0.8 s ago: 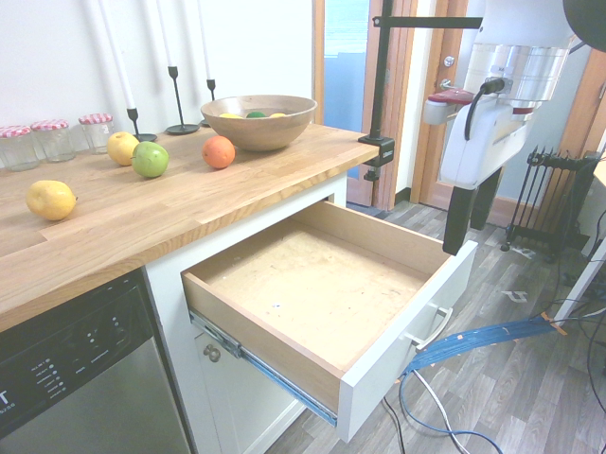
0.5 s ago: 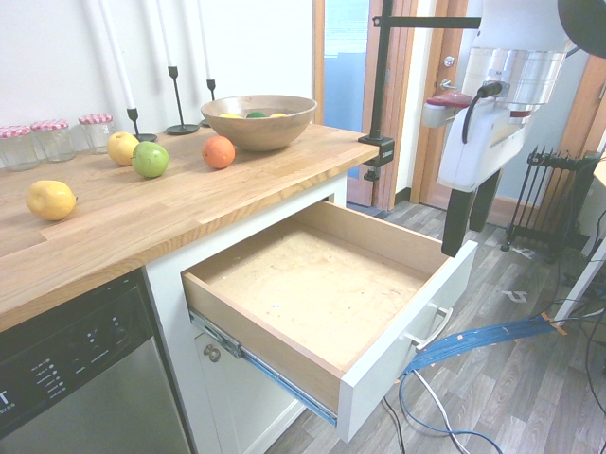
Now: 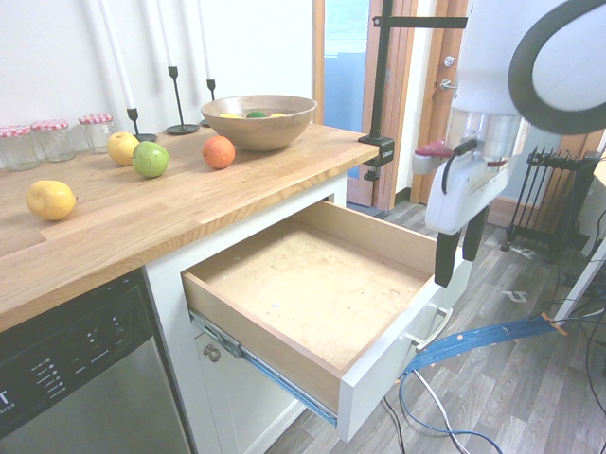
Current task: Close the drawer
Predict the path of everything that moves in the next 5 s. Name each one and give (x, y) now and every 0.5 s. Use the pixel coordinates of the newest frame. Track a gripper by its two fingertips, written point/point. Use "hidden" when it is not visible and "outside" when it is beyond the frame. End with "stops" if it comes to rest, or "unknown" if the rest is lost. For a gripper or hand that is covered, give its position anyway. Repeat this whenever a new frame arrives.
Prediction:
white wooden drawer: (327, 305) (327, 305) (327, 305) (322, 302) (318, 300) (314, 297) (311, 296) (306, 293) (289, 284) (272, 275) (256, 267)
robot gripper with black fingers: (441, 286)/(469, 260) (433, 322)/(458, 294) (435, 352)/(458, 322) (425, 360)/(449, 332) (422, 355)/(441, 332) (419, 349)/(434, 333) (418, 343)/(427, 334) (414, 336)/(419, 332) (386, 322)/(391, 318) (358, 304)/(363, 301) (334, 288)/(339, 285)

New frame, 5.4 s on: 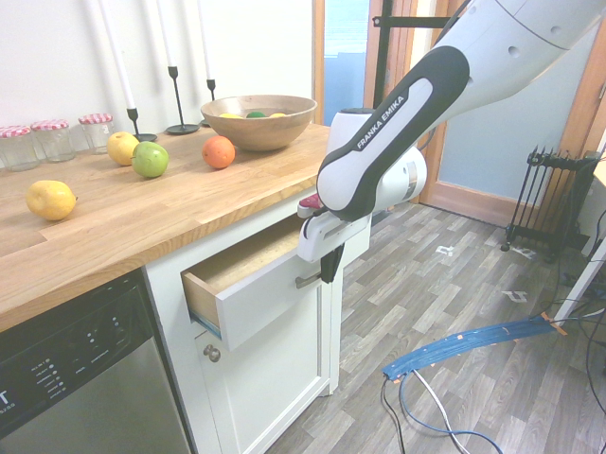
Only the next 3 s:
white wooden drawer: (251, 264) (242, 259) (234, 255) stops
robot gripper with black fingers: (326, 282)/(330, 280) (312, 272)/(315, 270) (298, 270)/(303, 268) (294, 269)/(297, 266) (295, 270)/(300, 267) (304, 279)/(309, 276) (335, 278)/(340, 275)

